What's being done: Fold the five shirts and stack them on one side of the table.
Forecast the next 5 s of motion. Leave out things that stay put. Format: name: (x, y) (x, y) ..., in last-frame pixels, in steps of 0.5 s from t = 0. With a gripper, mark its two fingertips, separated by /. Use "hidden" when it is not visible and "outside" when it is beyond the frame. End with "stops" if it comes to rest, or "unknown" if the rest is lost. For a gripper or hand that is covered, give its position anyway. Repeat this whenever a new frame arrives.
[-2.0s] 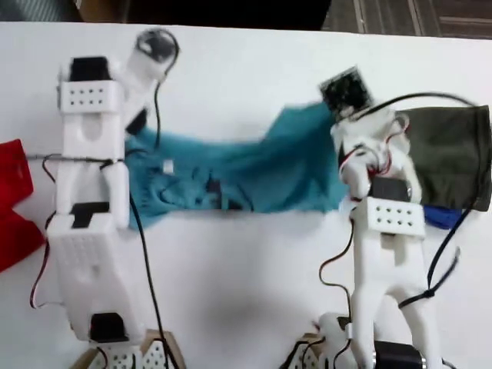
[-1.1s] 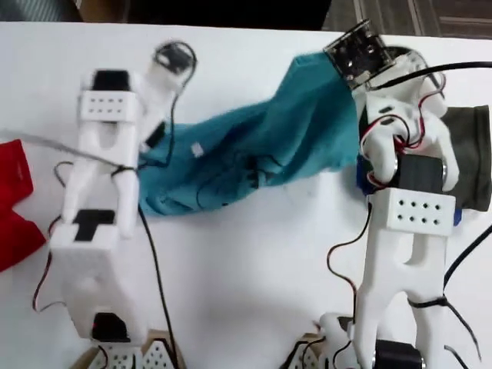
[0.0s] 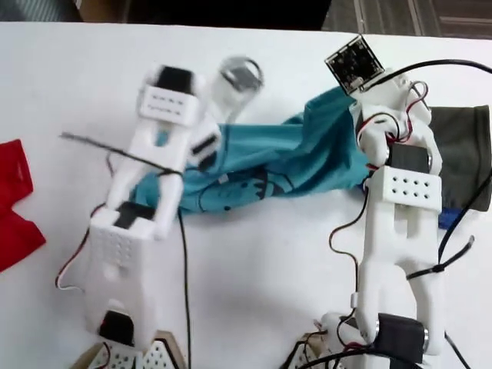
teal printed shirt: (261, 158) (262, 156) (258, 151) (259, 154) (258, 155) (260, 156) (259, 152) (254, 147) (252, 145) (252, 146) (258, 154)
left gripper: (207, 169)/(180, 159) (184, 182)/(159, 173) (161, 141)/(139, 137) (168, 143)/(145, 139) (206, 163)/(179, 155) (193, 177)/(167, 170) (174, 159)/(152, 154) (164, 124)/(145, 123) (161, 118)/(144, 117) (179, 143)/(158, 139) (175, 169)/(168, 167)

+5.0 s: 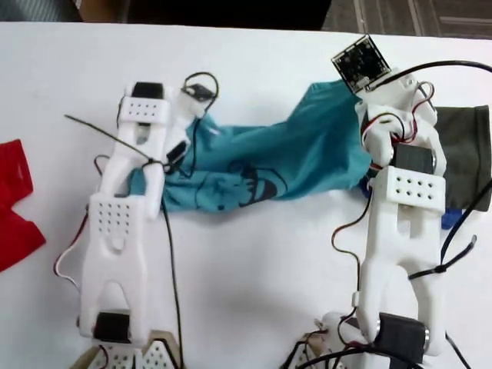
teal printed shirt: (258, 154) (258, 176) (252, 190) (251, 190) (251, 190) (251, 190) (250, 188) (250, 187) (243, 182) stops
left gripper: (175, 169)/(168, 167) (163, 205)/(157, 203) (161, 225)/(136, 215) (170, 169)/(138, 159) (184, 175)/(158, 166) (184, 176)/(158, 168) (185, 173)/(168, 167) (186, 169)/(178, 167) (171, 153)/(166, 151) (174, 155)/(169, 153) (174, 149)/(169, 147)
right gripper: (371, 91)/(377, 89) (370, 101)/(375, 100) (367, 115)/(372, 113) (367, 115)/(372, 113) (367, 115)/(372, 113) (367, 115)/(372, 113) (366, 115)/(371, 114) (364, 116)/(370, 115) stops

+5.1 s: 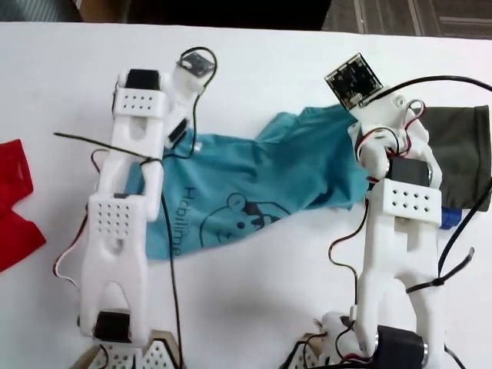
teal printed shirt: (242, 181) (241, 145) (248, 115) (281, 132) (271, 221) (266, 189) (258, 185) (250, 188) (242, 192) (238, 202) (237, 215)
left gripper: (174, 147)/(168, 145) (148, 105)/(143, 104) (112, 81)/(105, 81) (61, 92)/(50, 92) (25, 165)/(15, 167) (53, 114)/(44, 114) (82, 107)/(74, 106) (111, 111)/(105, 110) (141, 115)/(136, 113) (136, 153)/(131, 151) (122, 199)/(118, 198)
right gripper: (362, 118)/(367, 117) (391, 67)/(397, 65) (433, 14)/(443, 10) (476, 59)/(489, 59) (487, 196)/(490, 202) (459, 79)/(475, 74) (420, 68)/(435, 63) (379, 84)/(390, 81) (339, 101)/(344, 99) (334, 148)/(338, 147) (337, 204)/(342, 202)

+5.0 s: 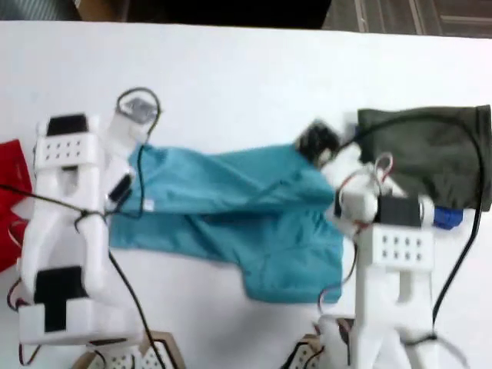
left gripper: (122, 199)/(118, 198) (127, 232)/(122, 231) (129, 240)/(123, 238) (123, 215)/(106, 209) (131, 183)/(107, 176) (138, 175)/(125, 173) (125, 169)/(121, 169) (138, 159)/(134, 159) (140, 154)/(134, 153) (132, 151)/(125, 149) (125, 158)/(116, 156)
right gripper: (337, 204)/(342, 202) (332, 267)/(337, 265) (330, 274)/(338, 271) (333, 262)/(351, 254) (324, 229)/(347, 218) (307, 189)/(322, 183) (315, 170)/(320, 169) (321, 163)/(326, 161) (320, 159)/(327, 157) (316, 156)/(325, 154) (313, 162)/(324, 159)

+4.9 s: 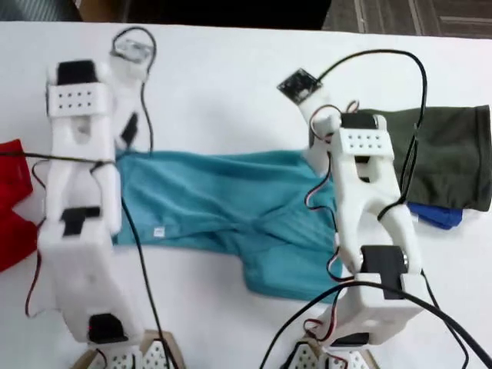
teal printed shirt: (241, 214) (240, 214) (240, 214) (240, 214) (240, 214) (233, 215) (231, 215) (231, 215) (231, 217) (229, 220) (229, 221)
left gripper: (127, 148)/(118, 147) (120, 195)/(109, 192) (119, 219)/(106, 216) (127, 209)/(112, 207) (135, 235)/(122, 232) (127, 235)/(118, 233) (125, 234)/(117, 231) (125, 234)/(117, 231) (125, 234)/(117, 231) (125, 234)/(117, 231) (120, 225)/(111, 222)
right gripper: (312, 155)/(323, 151) (319, 191)/(331, 187) (320, 210)/(334, 206) (311, 205)/(328, 200) (286, 235)/(301, 229) (275, 262)/(283, 257) (264, 242)/(276, 235) (261, 236)/(269, 231) (258, 262)/(264, 258) (259, 290)/(264, 286) (271, 218)/(283, 210)

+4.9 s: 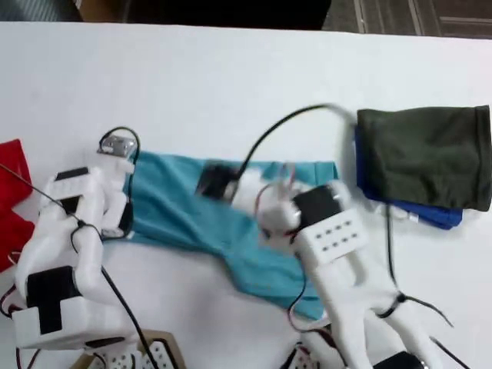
teal printed shirt: (229, 221) (229, 221) (230, 220) (226, 214) (223, 210) stops
left gripper: (125, 234)/(117, 231) (103, 188)/(90, 186) (132, 174)/(121, 172) (133, 160)/(127, 159) (129, 152)/(123, 151) (126, 146)/(120, 145) (128, 157)/(120, 156) (131, 180)/(124, 178) (135, 203)/(127, 200) (137, 211)/(128, 209) (136, 210)/(128, 208)
right gripper: (266, 228)/(278, 218) (290, 182)/(306, 176) (306, 176)/(314, 174) (299, 171)/(305, 169) (284, 164)/(293, 161) (269, 157)/(282, 153) (272, 170)/(287, 165) (288, 196)/(302, 191) (303, 222)/(317, 216) (307, 247)/(321, 241) (304, 270)/(317, 266)

